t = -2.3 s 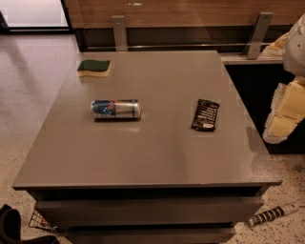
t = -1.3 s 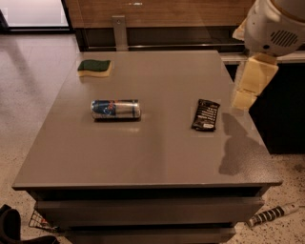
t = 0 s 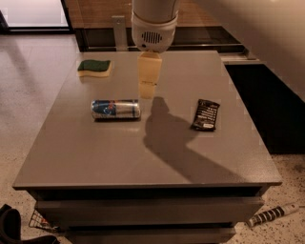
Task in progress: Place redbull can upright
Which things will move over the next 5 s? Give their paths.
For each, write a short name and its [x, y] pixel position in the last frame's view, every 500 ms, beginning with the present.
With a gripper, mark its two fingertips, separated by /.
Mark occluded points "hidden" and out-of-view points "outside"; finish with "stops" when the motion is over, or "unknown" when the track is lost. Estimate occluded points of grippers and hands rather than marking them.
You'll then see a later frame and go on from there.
robot gripper with yellow fingers: [146, 102]/[148, 84] [136, 106]/[138, 87] [125, 110]/[127, 90] [117, 114]/[120, 94] [115, 120]/[116, 97] [113, 125]/[114, 101] [113, 127]/[114, 102] [114, 129]/[115, 103] [115, 131]/[117, 105] [116, 129]/[117, 105] [117, 119]/[118, 104]

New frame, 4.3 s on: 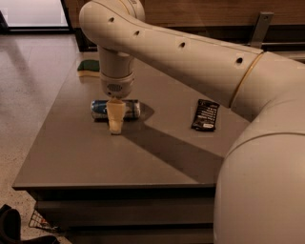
blue and silver Red Bull can: [116, 110] [116, 107] [115, 104] [115, 101] [114, 98] [120, 88] [122, 80] [121, 74] [116, 69] [110, 68] [105, 71]
robot gripper with yellow fingers: [116, 133]/[117, 106] [117, 122]/[118, 104] [117, 117]/[118, 102] [117, 114]/[117, 99] [116, 111]/[117, 96] [120, 102]/[122, 87] [119, 94]/[124, 79] [116, 87]/[122, 72] [110, 83]/[117, 67] [104, 81]/[110, 65] [98, 82]/[105, 67]

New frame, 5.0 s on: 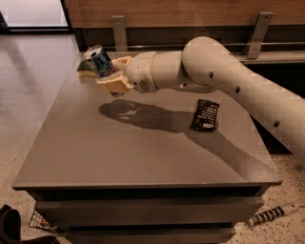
blue and silver Red Bull can: [105, 71] [102, 73] [98, 75] [102, 78] [102, 80] [100, 84] [100, 88] [102, 94] [103, 97] stops
robot gripper with yellow fingers: [98, 82]/[105, 67] [94, 85]/[101, 70] [90, 88]/[98, 72] [92, 89]/[101, 74] [92, 91]/[100, 77] [90, 94]/[98, 81] [90, 99]/[99, 85] [91, 104]/[100, 90] [92, 106]/[101, 93] stops

